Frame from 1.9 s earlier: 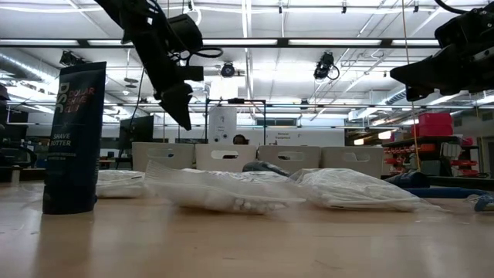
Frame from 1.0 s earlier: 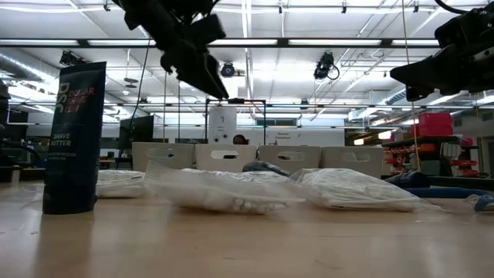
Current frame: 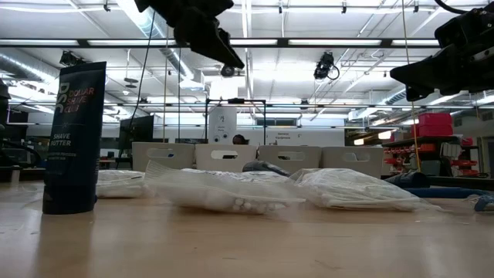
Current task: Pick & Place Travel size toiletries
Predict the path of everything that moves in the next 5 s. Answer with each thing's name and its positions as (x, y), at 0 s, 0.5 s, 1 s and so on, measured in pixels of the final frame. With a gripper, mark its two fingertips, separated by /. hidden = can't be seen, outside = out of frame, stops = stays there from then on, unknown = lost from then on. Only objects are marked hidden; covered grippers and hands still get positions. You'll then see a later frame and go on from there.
robot's left gripper: (244, 66)/(238, 65) (258, 45)/(252, 42) (274, 50)/(262, 43) (282, 82)/(268, 77) (288, 124)/(275, 121) (288, 127)/(273, 126) (285, 136)/(270, 137) (287, 156)/(274, 155) (286, 156)/(272, 156) (276, 167)/(260, 167) (273, 174)/(258, 175)

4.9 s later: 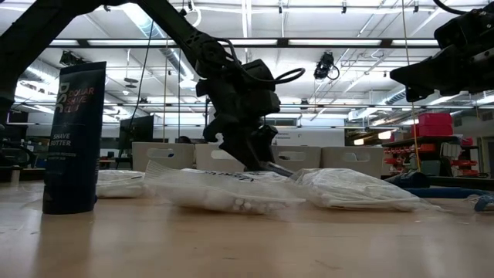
dark toiletry tube: (269, 171) (269, 171) (269, 171) (271, 164) (272, 124) (267, 85) (248, 91) (225, 109) (200, 116) (182, 122) (173, 131)
robot's left gripper: (275, 172)/(260, 173) (271, 175)/(258, 177) (271, 176)/(259, 177) (268, 163)/(258, 163) (267, 124)/(258, 124) (261, 83)/(256, 81) (246, 86)/(245, 85) (220, 107)/(220, 105) (188, 118)/(190, 117) (169, 118)/(178, 119) (164, 126)/(174, 127)

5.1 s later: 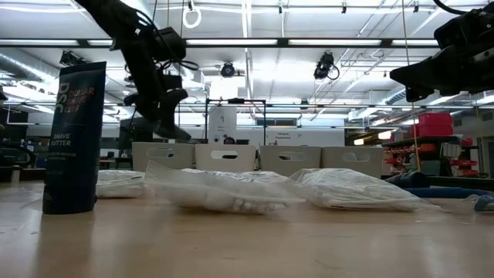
robot's left gripper: (161, 131)/(172, 132) (158, 139)/(170, 140) (159, 139)/(172, 140) (177, 107)/(186, 105) (190, 96)/(196, 90) (201, 91)/(203, 79) (201, 113)/(206, 95) (197, 119)/(209, 97) (206, 96)/(225, 78) (194, 141)/(220, 127) (200, 157)/(229, 147)

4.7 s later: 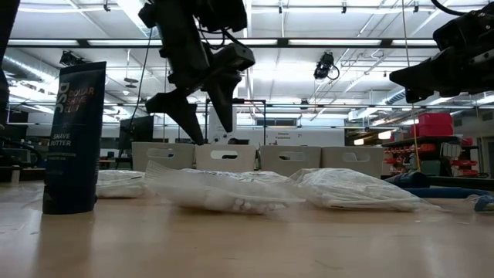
plastic bag labelled Vanity Pack: (251, 182) (251, 182) (251, 182) (251, 182) (251, 182) (251, 182) (251, 182) (252, 181) (250, 176) (243, 154) (238, 133)
robot's left gripper: (201, 145)/(228, 133) (194, 162)/(224, 153) (192, 190)/(223, 184) (191, 191)/(217, 186) (203, 190)/(218, 186) (209, 188)/(219, 186) (213, 187)/(216, 186) (214, 186)/(215, 186) (218, 168)/(218, 168) (226, 125)/(227, 125) (231, 88)/(232, 88)

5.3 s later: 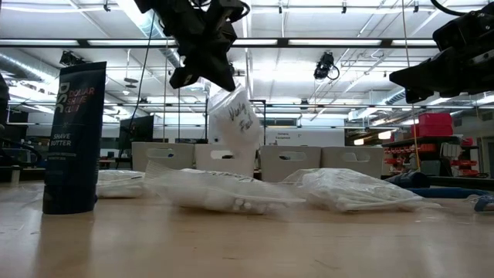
plastic bag labelled Vanity Pack: (235, 120) (244, 110) (244, 97) (234, 106) (233, 119) (233, 133) (233, 148) (233, 148) (231, 148) (225, 155) (223, 159)
robot's left gripper: (232, 90)/(232, 89) (239, 81)/(239, 81) (237, 75)/(237, 75) (229, 83)/(229, 83) (223, 100)/(223, 100) (228, 121)/(228, 121) (235, 130)/(236, 129) (235, 130)/(235, 130) (230, 134)/(237, 129) (226, 134)/(236, 126) (223, 132)/(233, 125)

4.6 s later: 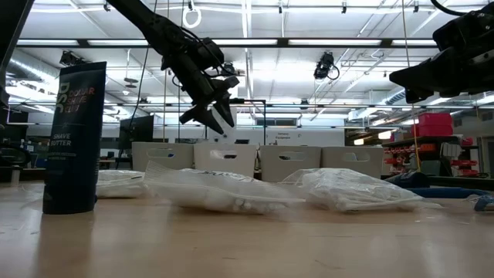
robot's left gripper: (224, 133)/(234, 126) (223, 132)/(233, 125) (221, 133)/(231, 127) (218, 136)/(220, 134) (210, 148)/(211, 147) (212, 145)/(212, 145) (195, 138)/(196, 138) (196, 131)/(200, 129) (191, 142)/(202, 138) (195, 145)/(205, 141) (199, 143)/(204, 141)

